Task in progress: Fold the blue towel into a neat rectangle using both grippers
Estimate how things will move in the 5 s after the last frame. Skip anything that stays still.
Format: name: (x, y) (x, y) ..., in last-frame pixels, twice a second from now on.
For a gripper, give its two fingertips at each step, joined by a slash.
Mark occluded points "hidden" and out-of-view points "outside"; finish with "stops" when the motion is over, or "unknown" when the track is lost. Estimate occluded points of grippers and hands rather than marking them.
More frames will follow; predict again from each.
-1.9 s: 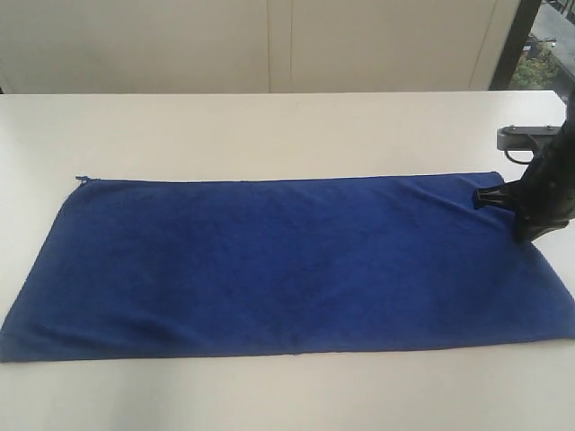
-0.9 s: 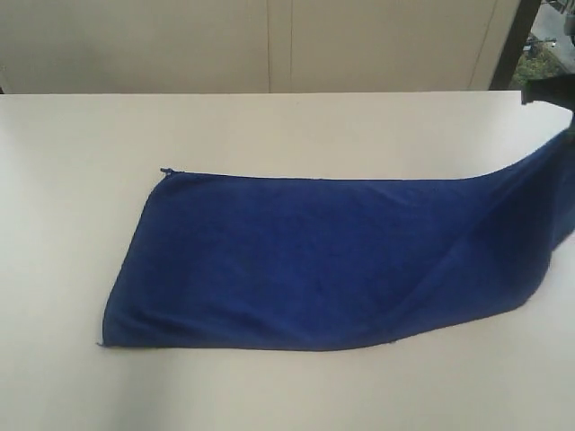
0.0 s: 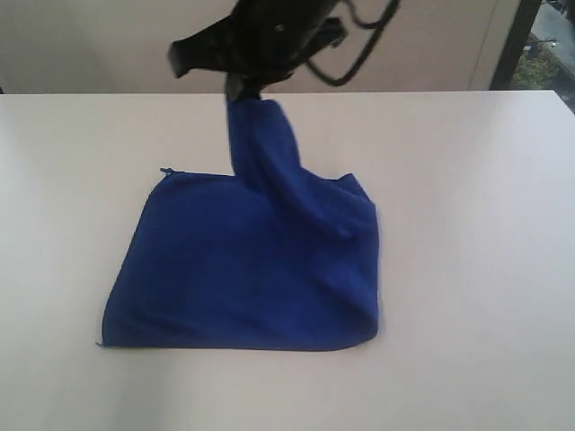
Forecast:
blue towel: (252, 253) (241, 265) (241, 265) (241, 265) (241, 265) (243, 263) (271, 251) (301, 265) (309, 276) (314, 283) (316, 282)
robot's right gripper: (227, 96)/(229, 96) (133, 226)/(135, 226) (110, 211)/(148, 200) (267, 167)/(269, 165) (319, 186)/(319, 186) (330, 205)/(330, 205) (365, 215)/(365, 215) (411, 253)/(411, 253) (437, 264)/(437, 264) (354, 173)/(354, 173) (332, 188)/(332, 188)

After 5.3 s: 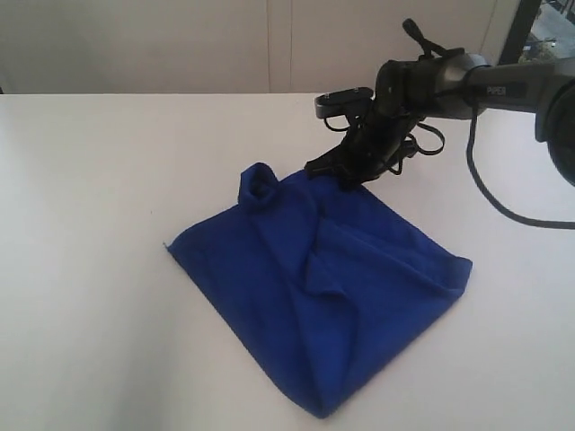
blue towel: (317, 281) (362, 245) (378, 235) (378, 235) (378, 235) (368, 237) (345, 244) (321, 251) stops
robot's right gripper: (344, 189)/(344, 189) (437, 181)/(437, 180) (421, 136)/(421, 136) (319, 197)/(319, 197) (290, 247)/(290, 247) (272, 256)/(272, 256) (232, 267)/(232, 267) (216, 263)/(216, 263) (312, 182)/(312, 182) (379, 155)/(379, 155) (359, 184)/(359, 184)

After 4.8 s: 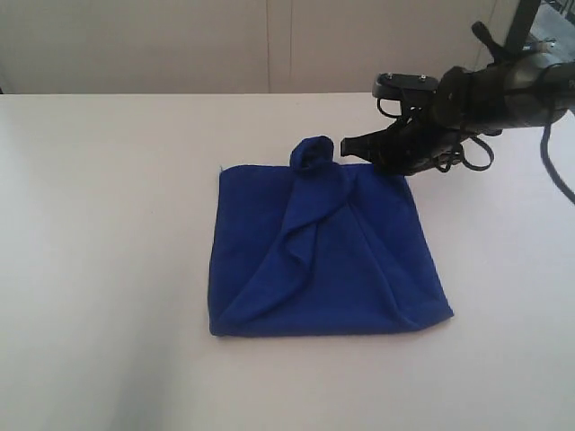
robot's right gripper: (374, 171)/(374, 171) (329, 184)/(329, 184) (325, 171)/(325, 171) (369, 157)/(371, 157) (329, 165)/(350, 174) (339, 148)/(340, 148) (335, 158)/(336, 158) (337, 162)/(348, 165) (344, 194)/(356, 169) (329, 200)/(337, 171) (328, 190)/(333, 171)

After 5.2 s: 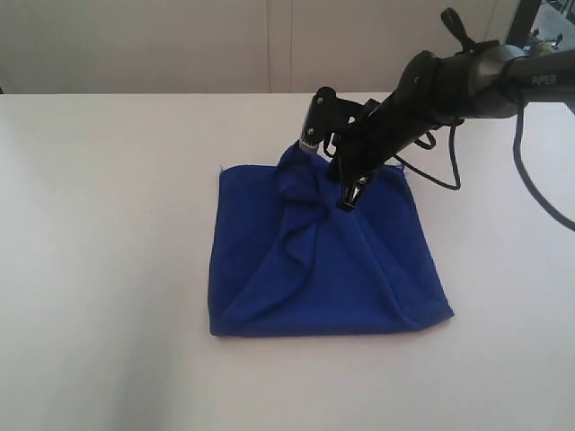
robot's left gripper: outside outside outside outside (138, 189)/(140, 187) (253, 170)/(258, 164) (274, 205)/(296, 169) (280, 219)/(297, 180) (285, 209)/(291, 194) (288, 209)/(292, 201) (250, 188)/(251, 185)
robot's right gripper: (331, 178)/(331, 177) (343, 166)/(344, 165) (355, 160)/(356, 160) (354, 161)/(355, 161) (354, 162)/(355, 162) (354, 163)/(355, 162) (353, 174)/(354, 174) (353, 171)/(353, 170) (352, 170)/(353, 170) (352, 170)/(353, 170) (364, 147)/(365, 146)

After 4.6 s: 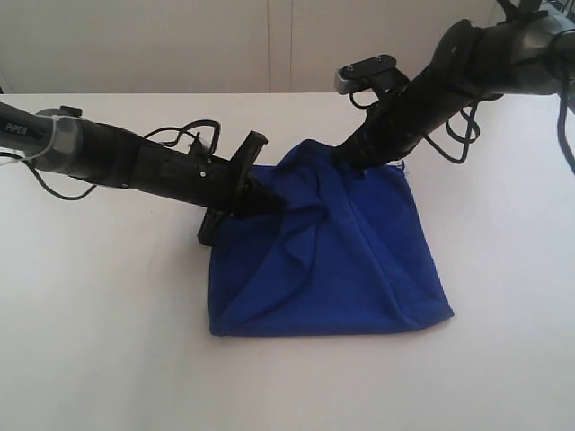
blue towel: (321, 249) (320, 240) (321, 232) (324, 226) (330, 228) (339, 229) (350, 235) (357, 254) (353, 265) (350, 276) (343, 283)
robot's left gripper: (283, 212)/(286, 205) (242, 180)/(244, 178) (213, 158)/(215, 158) (216, 179)/(218, 181) (190, 215)/(192, 218) (169, 190)/(171, 194) (156, 132)/(158, 136) (164, 153)/(167, 156) (165, 112)/(167, 115) (170, 183)/(172, 186) (147, 178)/(150, 182)
robot's right gripper: (352, 166)/(353, 166) (368, 141)/(369, 141) (387, 124)/(388, 123) (420, 96)/(421, 96) (457, 107)/(459, 106) (501, 136)/(502, 135) (547, 123)/(549, 121) (538, 175)/(539, 174) (528, 187)/(529, 186) (528, 187)/(529, 186) (513, 199)/(514, 197)

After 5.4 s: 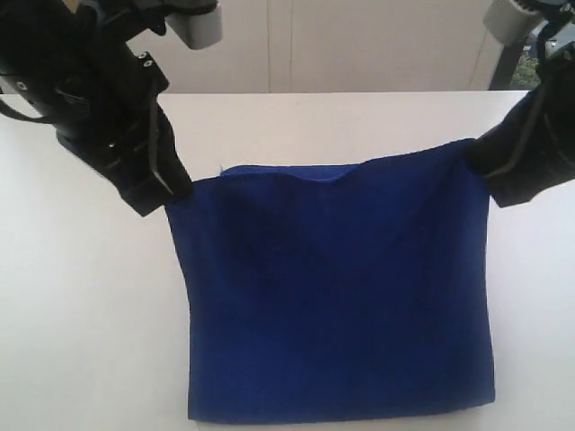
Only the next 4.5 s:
blue towel: (336, 285) (332, 264) (328, 252) (325, 239) (324, 239) (324, 248) (324, 251) (325, 255) (325, 260) (325, 260)
robot's left gripper: (177, 186)/(179, 189) (200, 154)/(202, 156) (210, 133)/(213, 135) (208, 111)/(211, 113) (215, 129)/(218, 131) (225, 144)/(227, 146) (233, 149)/(235, 151) (236, 156)/(238, 157) (230, 145)/(247, 158) (227, 142)/(251, 161)
robot's right gripper: (472, 158)/(473, 157) (435, 133)/(437, 132) (426, 116)/(427, 116) (416, 86)/(417, 85) (405, 113)/(406, 112) (398, 128)/(399, 127) (394, 139)/(395, 139) (390, 152)/(391, 152) (384, 160)/(397, 153) (377, 147)/(407, 131)

